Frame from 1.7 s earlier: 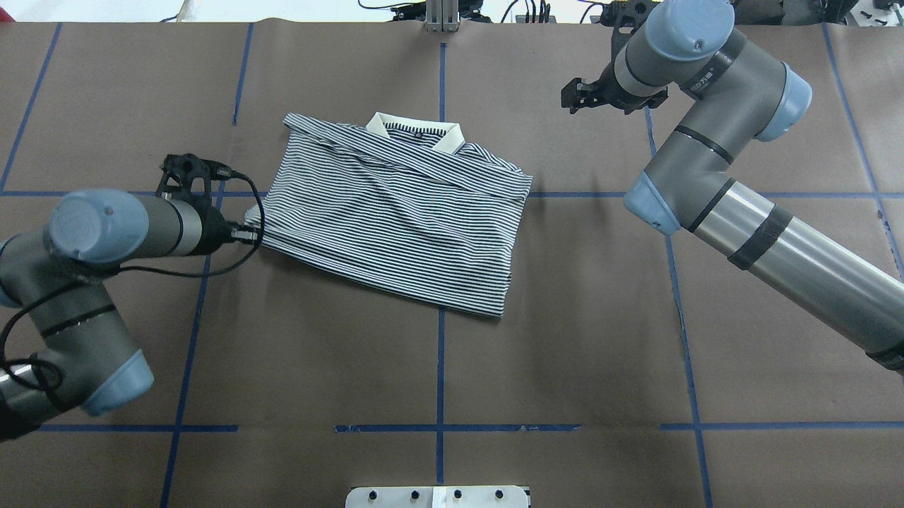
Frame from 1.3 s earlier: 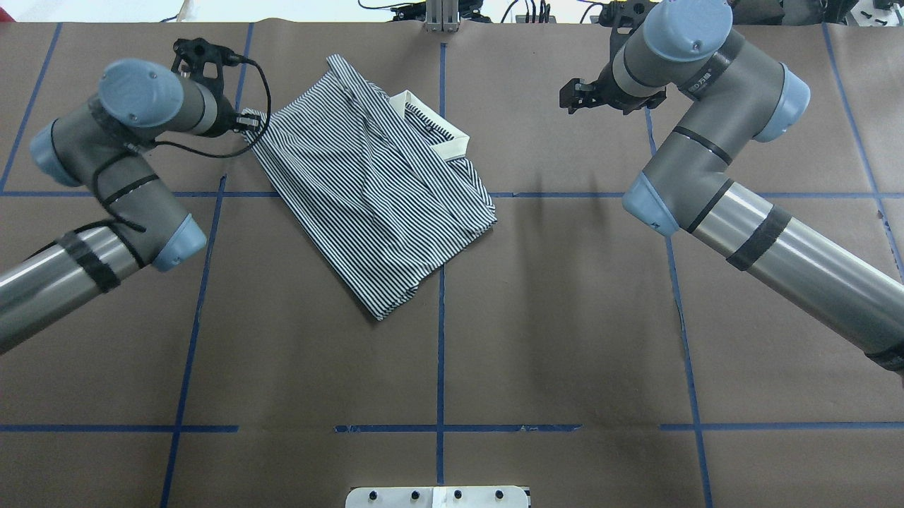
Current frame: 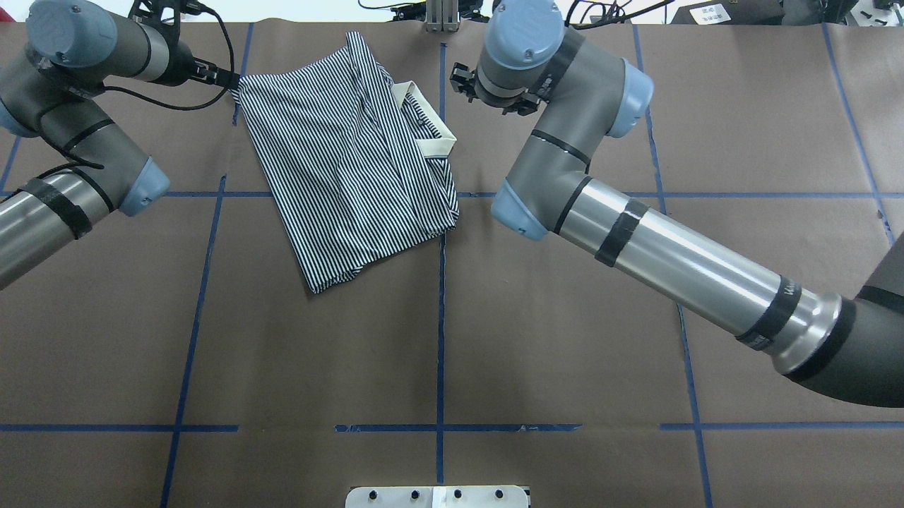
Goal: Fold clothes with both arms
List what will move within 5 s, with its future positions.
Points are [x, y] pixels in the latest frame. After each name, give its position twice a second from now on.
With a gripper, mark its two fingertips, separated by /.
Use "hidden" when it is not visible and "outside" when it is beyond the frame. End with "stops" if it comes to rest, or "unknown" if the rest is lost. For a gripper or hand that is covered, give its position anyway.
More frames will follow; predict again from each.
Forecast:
striped shirt with white collar: [350, 161] [350, 161] [350, 161] [350, 161] [350, 161] [350, 161] [351, 161] [369, 169] [410, 190] [436, 203] [439, 206]
robot's right gripper: [465, 100]/[495, 111] [432, 121]/[456, 134] [435, 138]/[459, 150] [432, 140]/[456, 152] [431, 138]/[454, 149] [437, 139]/[456, 148] [445, 139]/[447, 141] [462, 153]/[464, 154] [514, 205]/[516, 206] [535, 224]/[542, 226] [545, 235]/[588, 235]

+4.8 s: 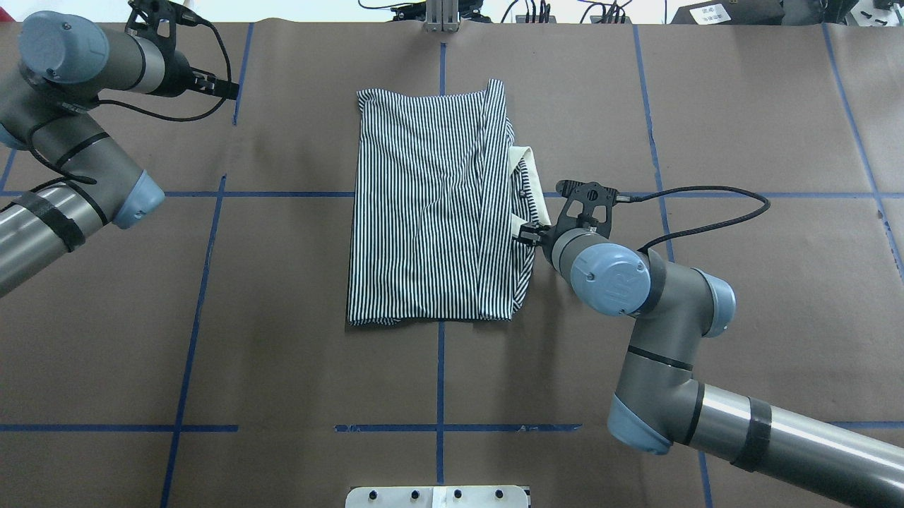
robot's right gripper: [541, 229]/[563, 232] [543, 240]/[594, 235] [512, 257]/[563, 246] [486, 290]/[523, 267] [471, 297]/[496, 276] [471, 308]/[492, 289] [476, 311]/[495, 295] [481, 310]/[491, 301] [499, 302]/[500, 302] [545, 318]/[547, 317] [529, 328]/[557, 314]

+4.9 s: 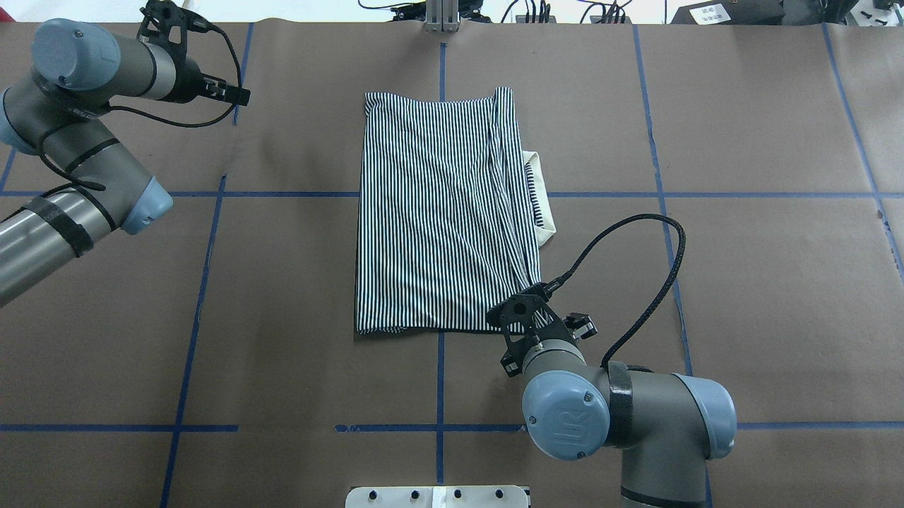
striped shirt with white collar: [448, 214] [448, 214] [448, 214] [448, 214] [448, 214] [448, 214] [448, 214] [448, 214] [448, 214] [464, 218] [477, 220]
robot's right gripper: [533, 331]/[555, 319] [514, 295]/[564, 273] [515, 283]/[564, 262] [522, 289]/[570, 268] [556, 278]/[603, 255] [576, 264]/[623, 242] [526, 246]/[576, 226] [511, 258]/[559, 240] [523, 263]/[570, 243] [561, 251]/[607, 229] [574, 236]/[622, 215]

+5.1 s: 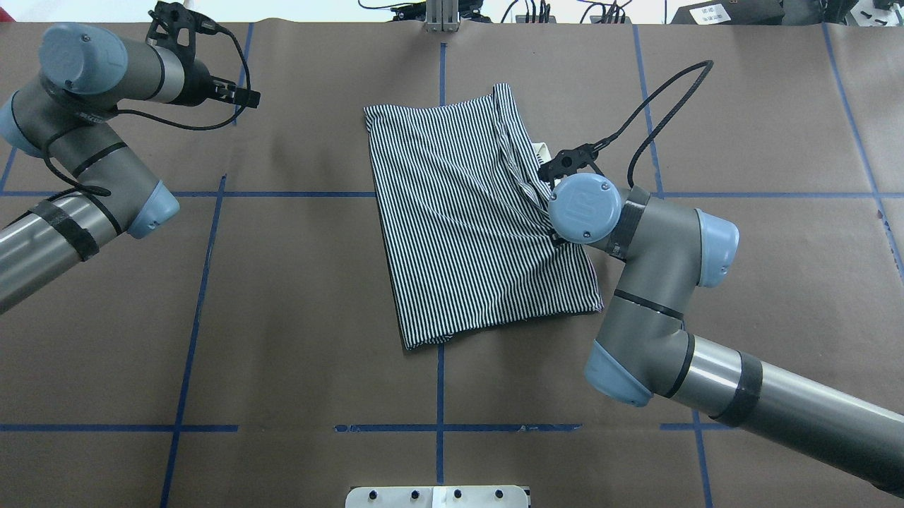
robot's left gripper: [215, 85]/[258, 100] [215, 85]/[258, 99] [219, 81]/[262, 96] [223, 80]/[266, 95] [225, 79]/[268, 95] [227, 81]/[271, 96] stops
robot's right gripper: [573, 234]/[621, 213] [582, 218]/[631, 200] [550, 197]/[599, 182] [527, 196]/[576, 182] [544, 208]/[591, 190] [568, 204]/[614, 184] [594, 193]/[642, 172] [530, 155]/[579, 138] [513, 153]/[560, 137] [516, 161]/[562, 144] [537, 158]/[582, 139]

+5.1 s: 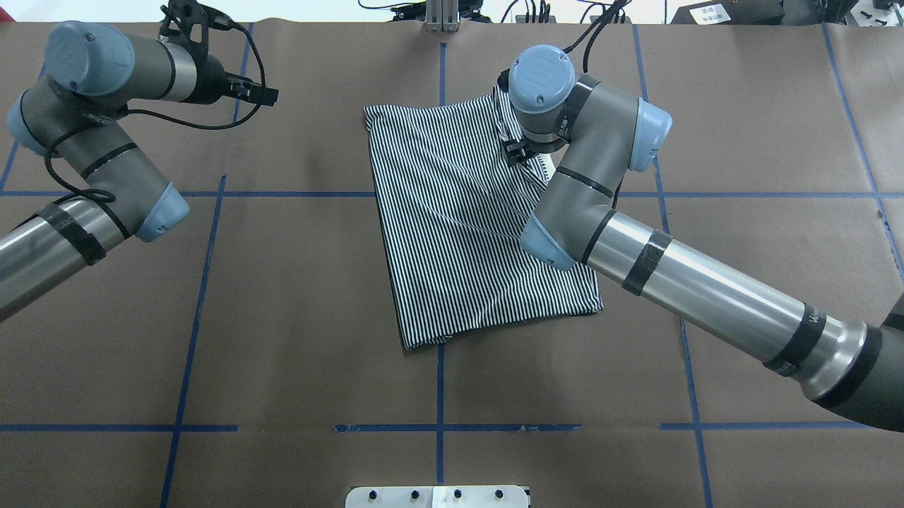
robot's left gripper: [233, 80]/[276, 96] [241, 78]/[285, 94] [305, 143]/[353, 143] [364, 280]/[414, 269] [389, 342]/[422, 331] [397, 344]/[426, 334] [402, 343]/[430, 332] [404, 341]/[432, 331] stops
robot's right gripper: [543, 157]/[588, 137] [571, 134]/[616, 113] [567, 133]/[616, 124] [574, 139]/[621, 141] [578, 141]/[625, 144] stops

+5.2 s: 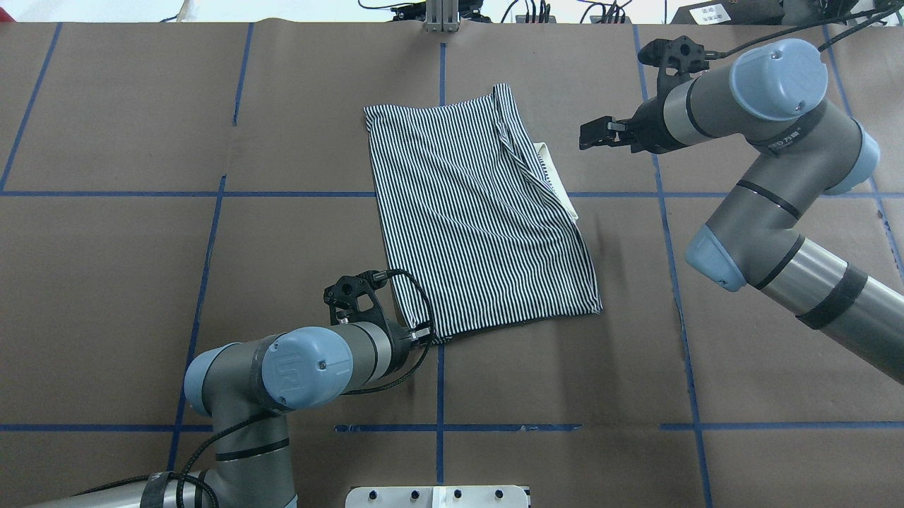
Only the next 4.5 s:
robot's left gripper: [420, 336]/[421, 335] [419, 329]/[420, 328] [411, 302]/[412, 301] [408, 286]/[410, 285] [408, 283]/[409, 283] stops
robot's right gripper: [582, 144]/[629, 147] [572, 140]/[618, 154] [546, 209]/[580, 231] [534, 256]/[565, 276] [536, 273]/[565, 289] [533, 279]/[562, 294] [533, 281]/[561, 296] [531, 281]/[556, 295] [535, 284]/[538, 285] [526, 278]/[529, 280]

